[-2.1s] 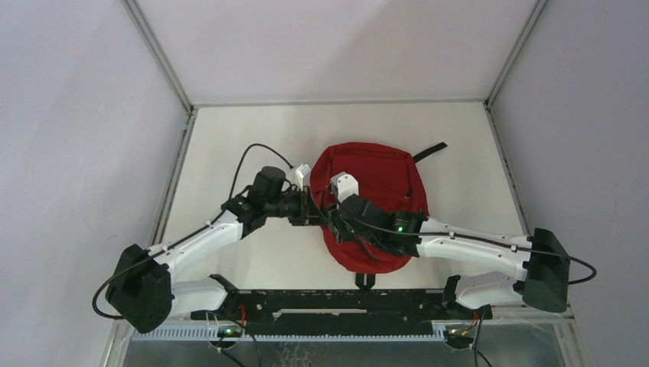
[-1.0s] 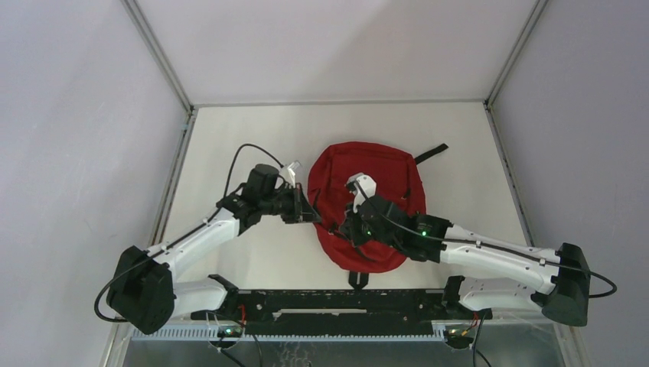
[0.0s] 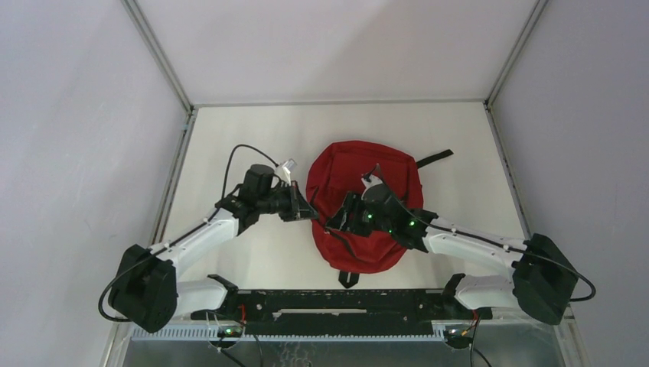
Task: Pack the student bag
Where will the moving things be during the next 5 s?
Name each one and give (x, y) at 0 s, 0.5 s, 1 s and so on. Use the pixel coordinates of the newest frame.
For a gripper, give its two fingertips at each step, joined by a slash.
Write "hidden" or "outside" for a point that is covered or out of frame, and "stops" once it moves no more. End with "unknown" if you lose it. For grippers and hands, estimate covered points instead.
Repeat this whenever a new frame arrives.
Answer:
red backpack: (363, 206) (363, 206) (363, 205) (361, 204) (356, 200) (352, 202) (352, 202) (352, 203) (346, 203) (334, 204) (332, 204)
robot's left gripper: (318, 215)/(318, 215) (319, 215)/(319, 215) (319, 216)/(319, 216) (314, 205)/(314, 205) (303, 190)/(303, 190) (289, 189)/(293, 186) (280, 205)/(303, 199) (299, 225)/(322, 215) (293, 213)/(293, 213) (272, 208)/(272, 208) (273, 224)/(297, 215)
robot's right gripper: (328, 224)/(341, 227) (322, 221)/(330, 223) (334, 215)/(334, 215) (335, 241)/(335, 241) (347, 251)/(347, 251) (356, 251)/(356, 251) (353, 244)/(353, 244) (352, 245)/(352, 245) (353, 241)/(353, 241) (392, 243)/(392, 243) (356, 244)/(368, 245)

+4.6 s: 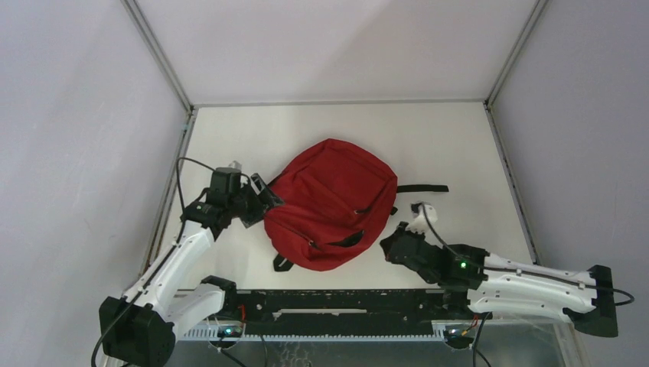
red backpack: (331, 204) (332, 204) (335, 200) (338, 193) (338, 193) (338, 194) (336, 193) (334, 193) (334, 193) (334, 195) (337, 200)
robot's left gripper: (266, 215)/(282, 203) (281, 234)/(305, 227) (302, 232)/(302, 232) (306, 220)/(306, 220) (309, 219)/(309, 219) (309, 219)/(309, 219) (303, 217)/(303, 217) (301, 216)/(301, 216) (300, 215)/(300, 215) (298, 214)/(298, 214) (297, 222)/(319, 230)
robot's right gripper: (382, 242)/(382, 242) (354, 241)/(368, 242) (375, 217)/(375, 217) (354, 226)/(374, 221) (326, 261)/(340, 254) (318, 250)/(327, 247) (339, 243)/(339, 243) (371, 235)/(371, 235) (371, 224)/(371, 224) (377, 222)/(377, 222) (384, 238)/(384, 238)

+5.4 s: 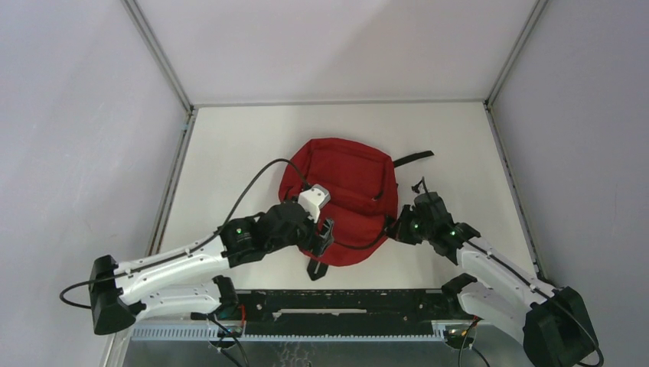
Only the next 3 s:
robot's left gripper: (312, 223)/(332, 237) (313, 221)/(331, 239) (345, 234)/(362, 261) (351, 240)/(351, 240) (342, 237)/(342, 237) (343, 244)/(343, 244) (347, 214)/(365, 233)
robot's right gripper: (388, 233)/(388, 233) (389, 236)/(389, 236) (389, 235)/(389, 235) (390, 236)/(390, 236) (392, 227)/(392, 227) (396, 222)/(403, 225) (412, 206)/(433, 215)

